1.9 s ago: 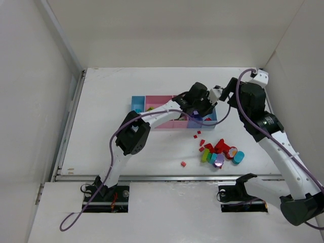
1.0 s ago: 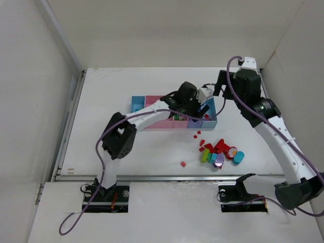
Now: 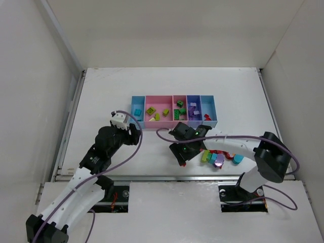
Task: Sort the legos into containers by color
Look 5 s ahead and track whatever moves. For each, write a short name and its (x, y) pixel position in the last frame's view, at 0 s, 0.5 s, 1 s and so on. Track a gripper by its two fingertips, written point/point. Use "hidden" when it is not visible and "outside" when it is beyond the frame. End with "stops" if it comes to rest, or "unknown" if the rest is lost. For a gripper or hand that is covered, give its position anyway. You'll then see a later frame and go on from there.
small square red lego: (183, 164) (184, 164) hidden (207, 107) (206, 111) (206, 116) hidden hidden hidden hidden (206, 114)
robot's left gripper: (130, 127)/(140, 130) (128, 126)/(139, 128) (128, 126)/(139, 128) (124, 125)/(137, 127) stops
robot's right gripper: (180, 165)/(189, 159) (179, 166)/(185, 162) (182, 158)/(184, 157) (205, 103)/(207, 103) (206, 109)/(208, 109) (200, 107)/(213, 106) (198, 134)/(203, 133) (194, 139)/(200, 137) (194, 136)/(196, 136) (189, 128)/(191, 127) (203, 108)/(205, 108)

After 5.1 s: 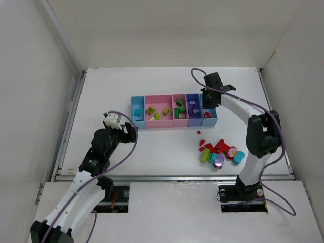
robot's right gripper: (204, 108)/(206, 108) (204, 119)/(206, 119) (203, 114)/(212, 115) (196, 121)/(206, 119) (198, 135)/(204, 133) (197, 134)/(201, 132) (192, 133)/(192, 133) (201, 107)/(202, 107) (204, 114)/(205, 114) (204, 118)/(206, 118) (203, 110)/(215, 110)

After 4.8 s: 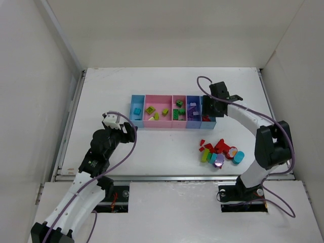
thin red lego plate: (202, 142) (202, 142) (202, 142) (198, 143) (204, 120) (206, 113) (203, 112) hidden hidden (202, 112) (202, 112)
robot's right gripper: (202, 115)/(213, 116) (196, 125)/(209, 124) (196, 142)/(207, 141) (197, 141)/(200, 140) (195, 118)/(198, 117) (206, 110)/(208, 109) (200, 108)/(215, 107) (199, 143)/(213, 141) (196, 153)/(211, 150) (198, 159)/(215, 156) (200, 161)/(211, 158)

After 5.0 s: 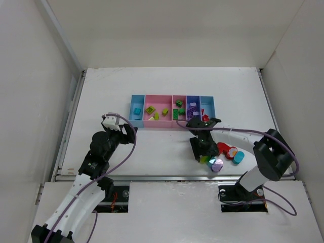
lime, green, teal and purple lego stack: (212, 162) (188, 146) (176, 145) (173, 145) stops
large rectangular red lego: hidden (210, 149) (210, 149) (210, 149) (209, 149) (207, 149) (207, 149) (206, 149) (205, 149) (207, 130) (208, 111)
robot's right gripper: (199, 161)/(211, 158) (177, 146)/(188, 142) (160, 148)/(174, 140) (176, 133)/(190, 129) (201, 148)/(209, 147) (197, 148)/(205, 147) (202, 146)/(211, 145) (202, 146)/(210, 145) (201, 147)/(208, 146) (201, 110)/(208, 109) (204, 105)/(214, 104)

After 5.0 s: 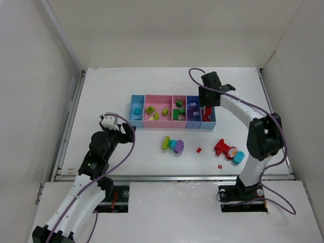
small oblong red lego: (199, 150) (199, 150) (199, 150) (199, 150) (199, 150) hidden (205, 114) stops
robot's right gripper: (204, 105)/(214, 104) (195, 112)/(208, 109) (190, 150)/(201, 145) (193, 152)/(202, 149) (196, 151)/(200, 150) (200, 115)/(205, 115) (201, 110)/(209, 110) (205, 114)/(221, 117) (214, 153)/(229, 161) (212, 160)/(220, 165) (211, 158)/(219, 165)

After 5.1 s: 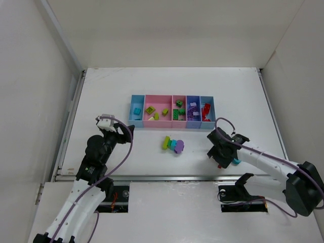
red and teal lego stack with flower: (229, 151) (229, 151) (229, 151) (229, 151) (229, 151) (229, 151) (229, 151) (229, 150) (226, 147) (221, 128) (213, 107)
robot's left gripper: (119, 123)/(133, 125) (119, 123)/(133, 125) (120, 123)/(134, 125) (120, 124)/(134, 126) (119, 123)/(133, 125) (119, 124)/(133, 125) (120, 125)/(133, 126) (120, 124)/(132, 125) (124, 120)/(136, 124) (145, 108)/(155, 120) (186, 85)/(193, 98)
robot's right gripper: (211, 158)/(219, 165) (211, 157)/(219, 164) (209, 151)/(218, 159) (193, 135)/(209, 133) (210, 135)/(223, 123) (225, 156)/(229, 140) (222, 154)/(225, 138) (223, 155)/(226, 144) (221, 153)/(224, 141) (217, 129)/(224, 118) (202, 106)/(211, 95)

